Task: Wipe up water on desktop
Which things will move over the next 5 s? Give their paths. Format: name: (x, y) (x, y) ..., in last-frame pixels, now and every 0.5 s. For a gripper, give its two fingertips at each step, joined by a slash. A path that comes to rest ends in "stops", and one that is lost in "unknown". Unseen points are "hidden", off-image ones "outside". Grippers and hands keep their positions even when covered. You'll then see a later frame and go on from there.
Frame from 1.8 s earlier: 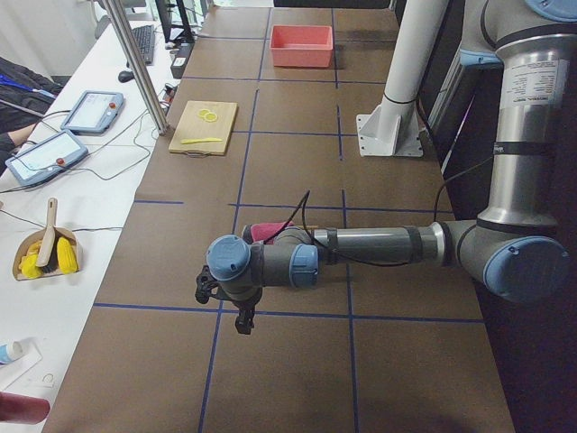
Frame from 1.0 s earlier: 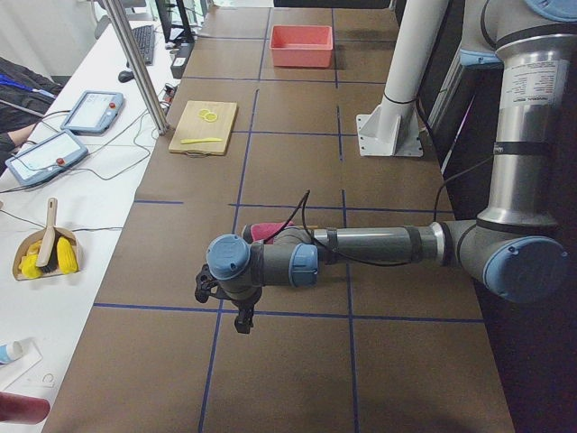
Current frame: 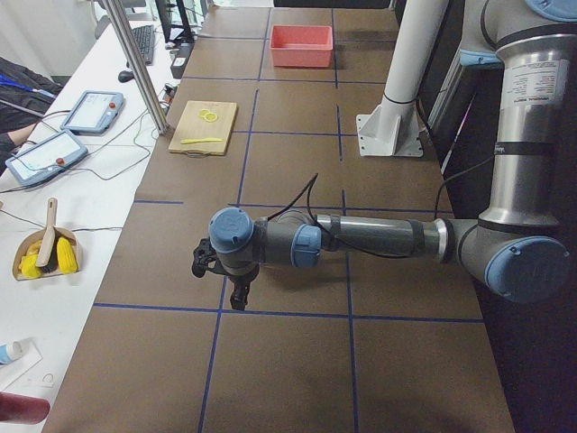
robot's left gripper: (244, 302)/(252, 270) (253, 272)/(257, 241) (262, 255)/(262, 226) (263, 249)/(263, 222) (265, 245)/(265, 221) (266, 244)/(266, 224) (267, 243)/(267, 226) (267, 242)/(267, 230) stops

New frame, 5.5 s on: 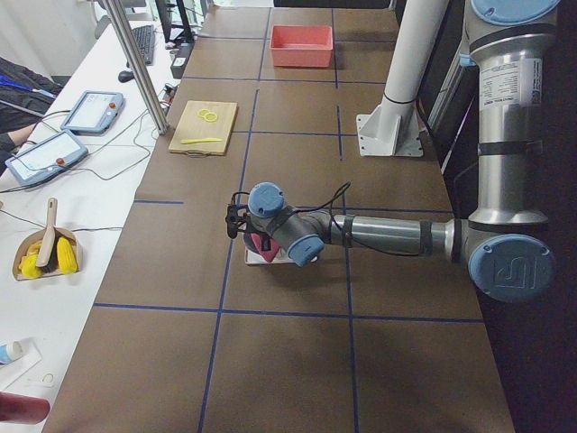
pink cloth: (269, 241) (268, 241) (264, 237) (264, 212) (263, 182) (262, 151) (262, 122) (266, 108) (272, 94) (282, 91) (291, 89)
robot's left gripper: (265, 239)/(265, 233) (266, 234)/(266, 233) (266, 224)/(266, 223) (260, 191)/(260, 190) (254, 128)/(254, 127) (255, 109)/(254, 109) (257, 96)/(257, 95) (256, 80)/(255, 80) (267, 71)/(267, 71) (281, 66)/(281, 66) (290, 64)/(290, 63)
robot's right gripper: outside outside outside outside outside (276, 9)/(274, 5) (269, 25)/(268, 24) (277, 43)/(272, 42) (293, 68)/(283, 65) (299, 77)/(287, 73) (301, 80)/(289, 75)

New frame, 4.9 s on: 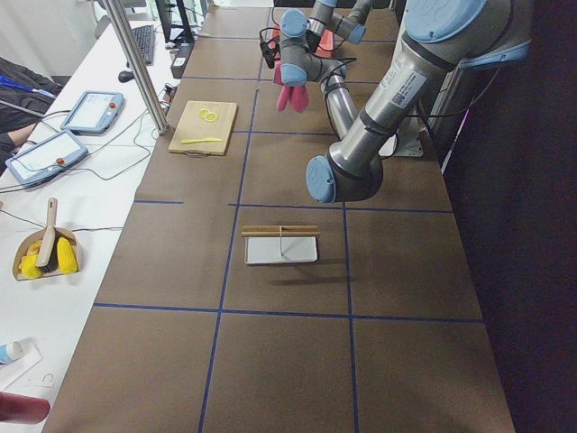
pink cloth: (291, 88) (293, 89) (292, 89) (291, 88) (293, 84) (297, 79) (300, 73) (306, 74) (312, 75) hidden hidden
robot's left gripper: (289, 64)/(289, 64) (292, 64)/(292, 64) (291, 66)/(291, 66) (291, 66)/(291, 66) (292, 71)/(287, 57) (274, 81)/(266, 58) (261, 97)/(253, 71) (253, 115)/(251, 89) (252, 160)/(256, 136) (252, 176)/(258, 153) (253, 180)/(258, 156)
robot's right gripper: (301, 80)/(289, 75) (302, 81)/(290, 77) (297, 82)/(293, 80) (295, 81)/(295, 81) (295, 79)/(295, 79) (293, 71)/(293, 71) (298, 62)/(298, 62) (302, 62)/(302, 62) (306, 65)/(306, 64) (304, 78)/(304, 78) (288, 80)/(288, 79)

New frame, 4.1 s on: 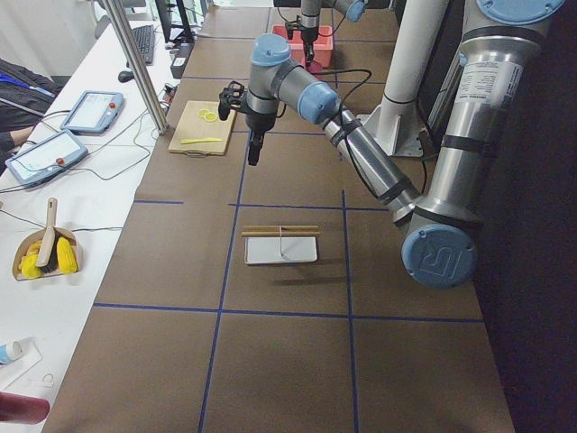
pink cloth: (313, 76) hidden hidden hidden hidden hidden hidden (307, 109) (288, 97) (290, 99) (296, 104)
robot's left gripper: (252, 165)/(257, 142) (252, 177)/(258, 153) (253, 181)/(259, 157) (255, 183)/(259, 159) (254, 186)/(259, 162) (253, 190)/(258, 166) (253, 210)/(258, 186) (251, 243)/(258, 217) (250, 249)/(257, 223) stops
robot's right gripper: (308, 66)/(308, 66) (302, 79)/(302, 79) (284, 79)/(284, 79) (268, 70)/(268, 70) (273, 79)/(273, 79) (292, 94)/(292, 94) (311, 103)/(311, 103) (302, 97)/(302, 97) (281, 85)/(281, 85) (275, 80)/(275, 80) (285, 89)/(286, 88)

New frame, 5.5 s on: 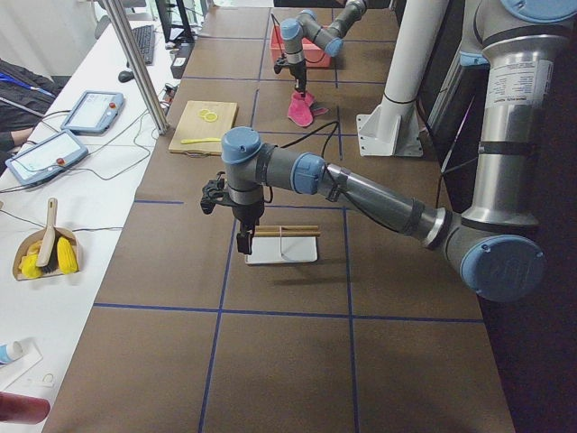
pink cloth: (302, 109) (290, 88) (283, 63) (287, 30) (289, 25) (290, 36) (290, 46) stops
robot's left gripper: (248, 253)/(255, 227) (247, 269)/(255, 241) (248, 302)/(257, 271) (248, 311)/(256, 278) (245, 311)/(252, 279) (244, 312)/(251, 279) (240, 316)/(247, 283) (237, 318)/(245, 285) (239, 322)/(246, 289) (242, 327)/(248, 294) (243, 329)/(249, 295)
robot's right gripper: (304, 96)/(304, 96) (302, 80)/(303, 80) (279, 41)/(279, 41) (281, 5)/(281, 5) (297, 1)/(297, 1) (298, 4)/(298, 2) (295, 3)/outside (293, 3)/outside (290, 1)/outside outside outside

